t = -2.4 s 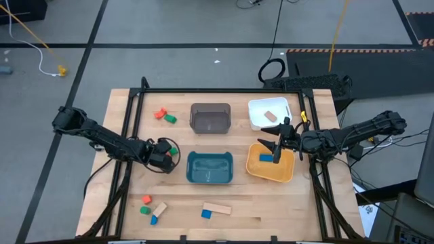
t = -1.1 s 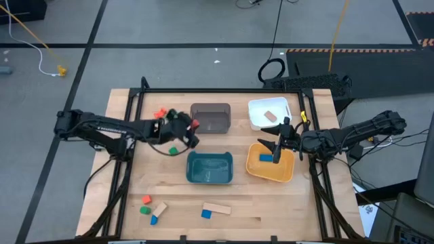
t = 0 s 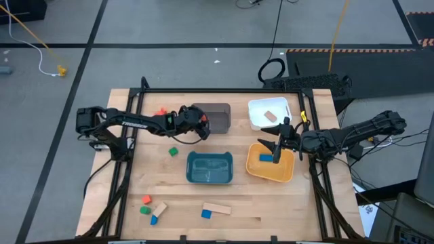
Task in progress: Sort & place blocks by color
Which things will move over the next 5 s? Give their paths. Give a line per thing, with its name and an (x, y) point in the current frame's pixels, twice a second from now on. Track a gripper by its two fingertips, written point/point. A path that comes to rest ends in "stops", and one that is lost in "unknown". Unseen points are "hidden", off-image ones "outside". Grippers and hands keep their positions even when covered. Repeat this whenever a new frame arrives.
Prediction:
green cube: (173, 151) (173, 151) (173, 151) hidden (173, 151) (172, 151) (171, 150) (172, 147) (181, 146) (196, 152) (201, 169)
robot's left gripper: (204, 116)/(208, 120) (201, 116)/(207, 121) (204, 116)/(209, 122) (178, 136)/(183, 143) (167, 143)/(174, 151) (168, 146)/(175, 154) (169, 147)/(175, 154) (172, 149)/(174, 151) (181, 139)/(184, 142) (201, 154)/(202, 157) (204, 168)/(205, 173)

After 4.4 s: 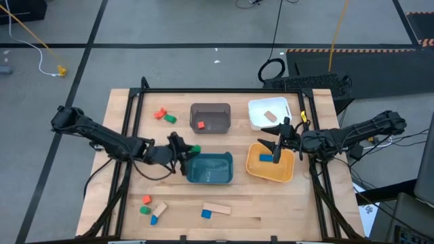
green cube: (195, 149) (200, 166) (200, 171) stops
robot's left gripper: (199, 149)/(200, 152) (204, 167)/(206, 171) (204, 171)/(205, 175) (198, 158)/(201, 165) (169, 124)/(176, 129) (174, 122)/(177, 128) (174, 116)/(181, 119) (188, 115)/(192, 121) (192, 111)/(197, 115) (182, 108)/(188, 108) (171, 119)/(177, 115)

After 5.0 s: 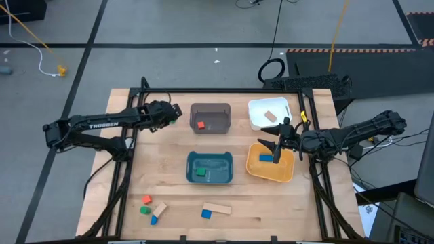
green rectangular block: (170, 119) (171, 119) (171, 119) (171, 119) (171, 119) (171, 119) (171, 120) (173, 120) (176, 117) (181, 101) (189, 101)
robot's left gripper: (171, 119)/(177, 115) (168, 124)/(172, 118) (167, 123)/(171, 116) (168, 123)/(173, 112) (167, 124)/(172, 110) (171, 127)/(174, 113) (171, 127)/(172, 118) (172, 125)/(174, 120) (177, 117)/(180, 113) (180, 103)/(184, 101) (187, 100)/(191, 103)

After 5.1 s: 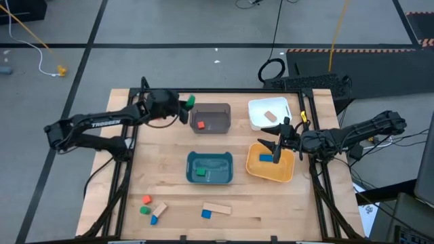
green cube: (201, 171) (201, 171) (201, 171) (201, 171) (201, 171) (201, 171) (201, 171) (214, 171) stops
green rectangular block: (191, 102) (193, 108) (190, 104) (190, 124) (195, 154) (196, 165) (198, 167) (200, 172) stops
robot's left gripper: (189, 102)/(193, 106) (193, 108)/(196, 113) (187, 95)/(191, 100) (191, 124)/(191, 131) (194, 158)/(193, 165) (196, 164)/(196, 170) (197, 164)/(197, 171) (199, 160)/(199, 172) (202, 174)/(197, 192) (200, 181)/(194, 199) (206, 191)/(199, 209)

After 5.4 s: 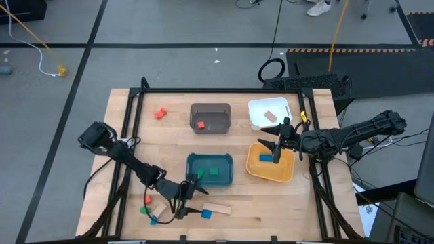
green rectangular block: (199, 174) (203, 169) (205, 167) (205, 167) (205, 167) (205, 165) stops
blue square block: (206, 213) (206, 213) (206, 213) (206, 213) (206, 213) (206, 213) (206, 213) (206, 213) (204, 220) (202, 228) (200, 233)

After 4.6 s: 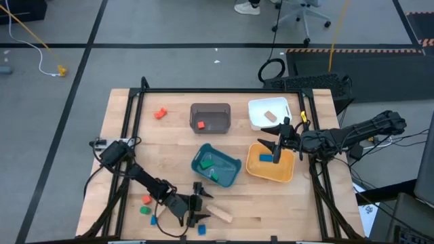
long wooden block: (220, 213) (220, 213) (220, 213) (222, 212) (222, 211) (224, 208) (225, 206) (225, 205) (229, 205) (233, 192) (237, 161)
blue square block: (201, 230) (200, 233) (199, 237) stops
robot's left gripper: (213, 199)/(210, 216) (212, 201)/(209, 218) (212, 203)/(209, 218) (212, 207)/(211, 213) (213, 203)/(212, 215) (214, 202)/(214, 208) (214, 202)/(214, 208) (213, 199)/(212, 206) (219, 203)/(218, 209) (221, 185)/(221, 193) (225, 159)/(226, 166)

